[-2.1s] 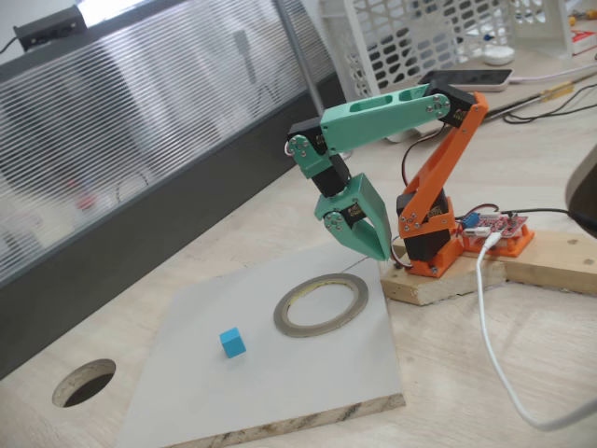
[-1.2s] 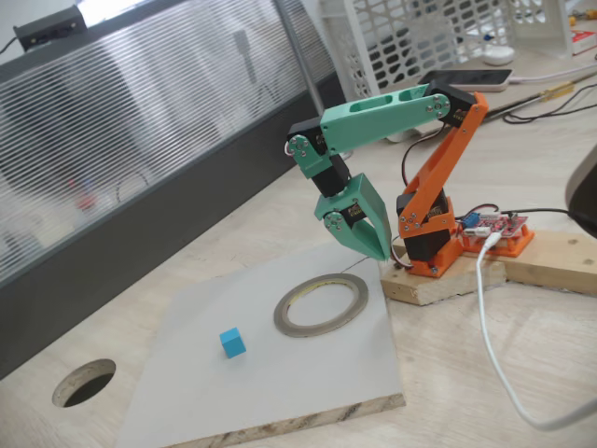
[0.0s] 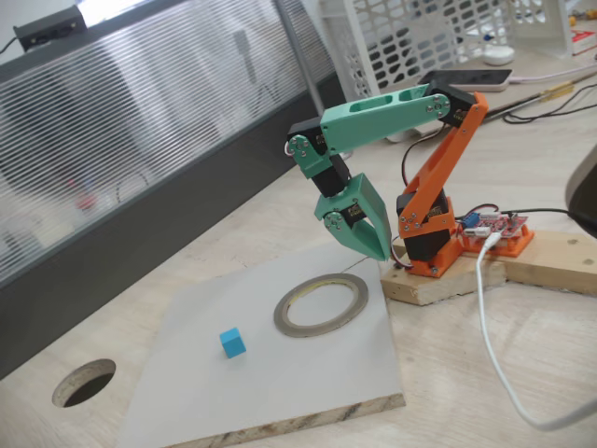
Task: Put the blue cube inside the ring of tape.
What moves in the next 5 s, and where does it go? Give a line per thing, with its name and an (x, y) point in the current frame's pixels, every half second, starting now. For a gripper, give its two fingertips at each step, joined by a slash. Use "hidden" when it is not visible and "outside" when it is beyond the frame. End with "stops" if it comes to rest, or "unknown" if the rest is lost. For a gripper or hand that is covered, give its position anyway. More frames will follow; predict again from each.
green gripper: (385, 260)/(389, 258) (382, 259)/(386, 257) (361, 254)/(365, 252) (344, 257)/(348, 256) (312, 272)/(316, 271) (268, 298)/(272, 297) (222, 320)/(226, 319) (221, 323)/(225, 323) (221, 323)/(225, 323) (192, 328)/(238, 320) (183, 328)/(238, 320)

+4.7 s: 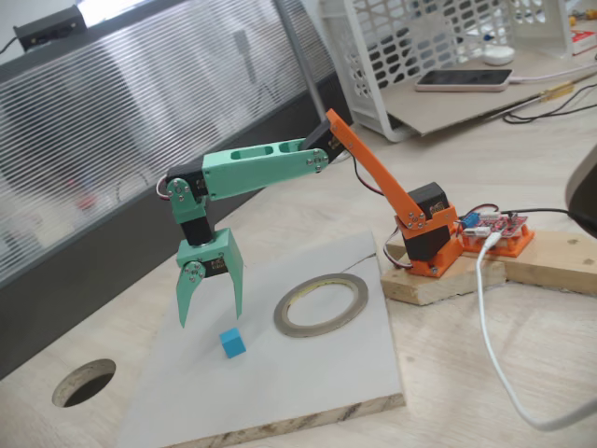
green gripper: (183, 328)/(238, 319) (183, 329)/(239, 320) (185, 331)/(241, 322) (194, 340)/(245, 329) (203, 349)/(249, 336) (212, 355)/(252, 342) (224, 354)/(252, 342) (228, 352)/(252, 342) (231, 351)/(253, 342) (231, 351)/(253, 342) (226, 343)/(248, 335)

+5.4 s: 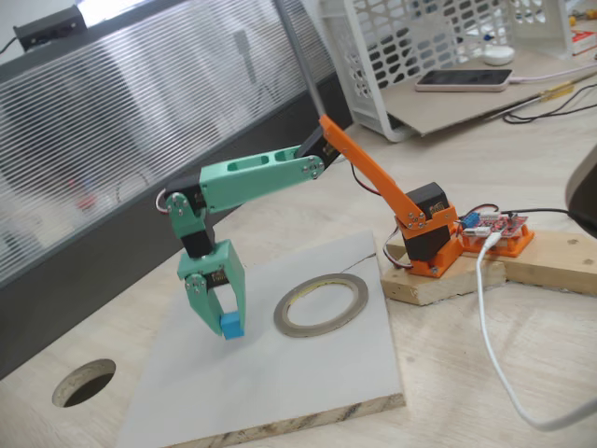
blue cube: (231, 325) (224, 304) (229, 279) (230, 276) (271, 268) (295, 275) (311, 287) (317, 291) stops
green gripper: (220, 335)/(243, 329) (213, 314)/(235, 309) (216, 288)/(237, 285) (217, 285)/(238, 281) (259, 276)/(280, 270) (282, 284)/(303, 277) (299, 296)/(319, 288) (305, 301)/(326, 293) (305, 301)/(326, 293) (291, 301)/(325, 294) (277, 301)/(324, 294)

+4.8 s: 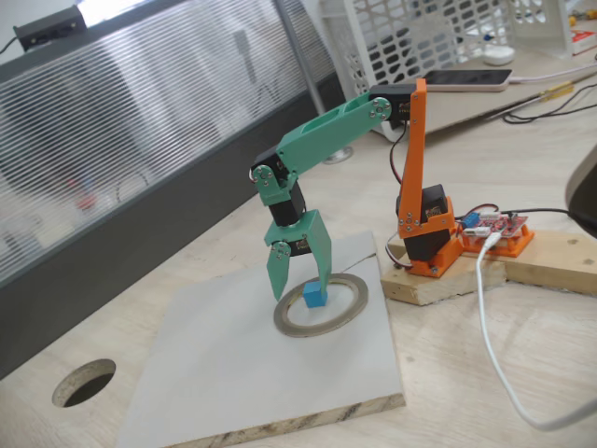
green gripper: (278, 301)/(324, 294) (275, 300)/(324, 294) (222, 262)/(270, 268) (236, 240)/(285, 239) (248, 239)/(288, 238) (290, 239)/(296, 239) (329, 246)/(334, 246) (360, 257)/(364, 256) (366, 259)/(370, 259) stops

